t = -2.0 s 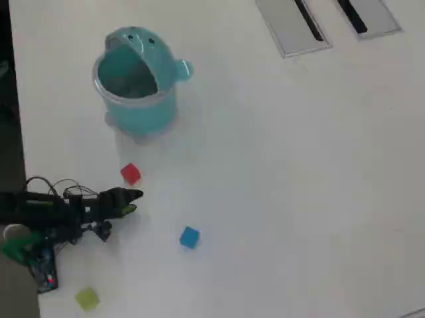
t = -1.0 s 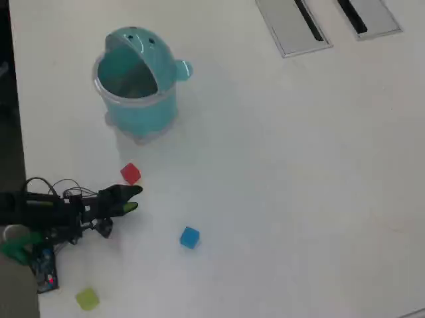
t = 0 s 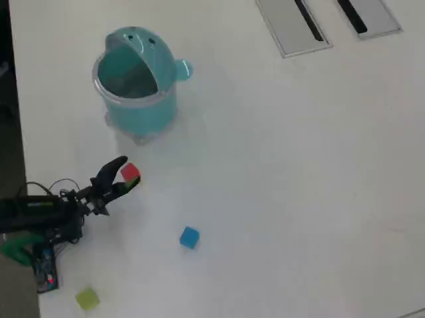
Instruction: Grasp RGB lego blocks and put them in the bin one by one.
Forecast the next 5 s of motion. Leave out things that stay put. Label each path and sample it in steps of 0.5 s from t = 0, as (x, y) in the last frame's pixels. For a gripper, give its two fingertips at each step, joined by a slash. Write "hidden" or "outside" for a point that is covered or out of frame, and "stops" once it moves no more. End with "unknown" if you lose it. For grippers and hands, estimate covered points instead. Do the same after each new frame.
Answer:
red block: (131, 174) (131, 174) (131, 174) (131, 174) (131, 174) (129, 171) (128, 168) (122, 150) (116, 128) (107, 102) (110, 80)
gripper: (130, 163)/(136, 174) (117, 150)/(126, 161) (122, 161)/(130, 172) (119, 169)/(127, 178) (125, 168)/(133, 178) (125, 171)/(132, 180) (129, 166)/(133, 171) (127, 151)/(132, 157) (116, 126)/(123, 132) (104, 92)/(112, 97) (108, 75)/(116, 79)

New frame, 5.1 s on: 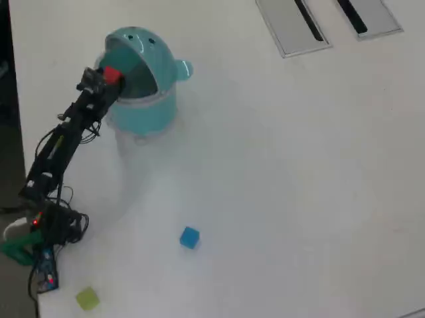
red block: (112, 76) (124, 81) (141, 91) (149, 93) stops
gripper: (110, 71)/(118, 75) (113, 68)/(121, 71) (110, 72)/(120, 74) (130, 95)/(139, 100) (140, 122)/(148, 129) (160, 172)/(161, 186) (157, 222)/(149, 239) (145, 253)/(133, 268) (122, 282)/(107, 293) (108, 293)/(91, 302) (95, 294)/(79, 303)

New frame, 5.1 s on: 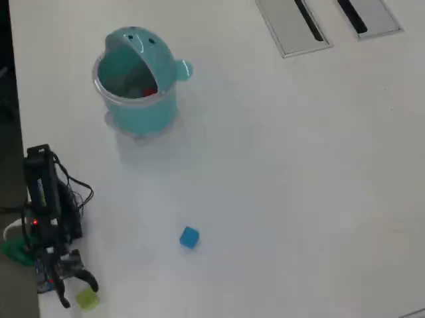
green block: (87, 299) (87, 299) (86, 300) (93, 297) (106, 290) (127, 272) (140, 218) (137, 123) (122, 102) (111, 81) (126, 82)
gripper: (92, 297)/(75, 305) (92, 301)/(77, 310) (90, 297)/(80, 304) (93, 296)/(85, 302) (111, 288)/(103, 294) (127, 270)/(121, 278) (158, 211)/(156, 219) (136, 123)/(140, 130) (107, 97)/(114, 101) (105, 81)/(112, 84) (112, 69)/(125, 73)

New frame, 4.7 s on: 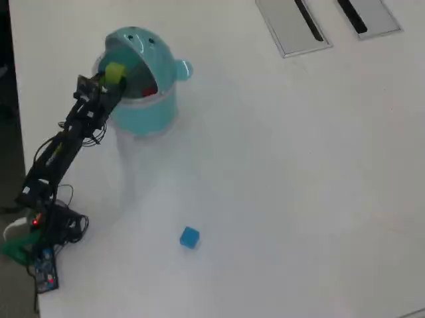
green block: (115, 73) (134, 88) stops
blue block: (189, 237) (189, 237) (189, 237) (189, 237) (189, 237) (189, 237) (189, 237) (189, 238) (189, 239) (189, 242) (197, 223)
gripper: (112, 72)/(119, 74) (111, 64)/(125, 68) (107, 81)/(119, 84) (133, 124)/(143, 131) (136, 154)/(143, 162) (153, 181)/(156, 193) (173, 211)/(172, 224) (177, 220)/(175, 234) (188, 230)/(185, 243) (194, 237)/(192, 246) (202, 218)/(201, 226)

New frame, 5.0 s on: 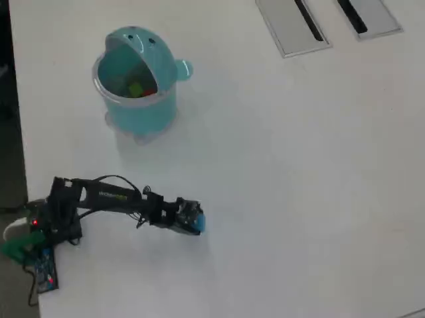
blue block: (197, 223) (178, 185) (142, 138) (109, 92) (115, 76) hidden hidden hidden hidden hidden hidden
gripper: (202, 218)/(201, 226) (185, 181)/(185, 190) (138, 126)/(143, 134) (101, 78)/(109, 83) (114, 67)/(122, 71) (118, 66)/(128, 69) (117, 69)/(127, 71) (124, 81)/(134, 88) (126, 93)/(135, 104) (135, 113)/(142, 124) (148, 134)/(153, 144)

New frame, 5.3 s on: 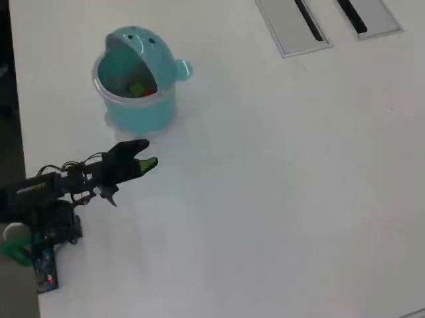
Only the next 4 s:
gripper: (152, 145)/(156, 154) (157, 162)/(159, 170) (152, 171)/(154, 179) (141, 179)/(143, 186) (140, 179)/(142, 188) (143, 189)/(141, 198) (141, 197)/(137, 205) stops

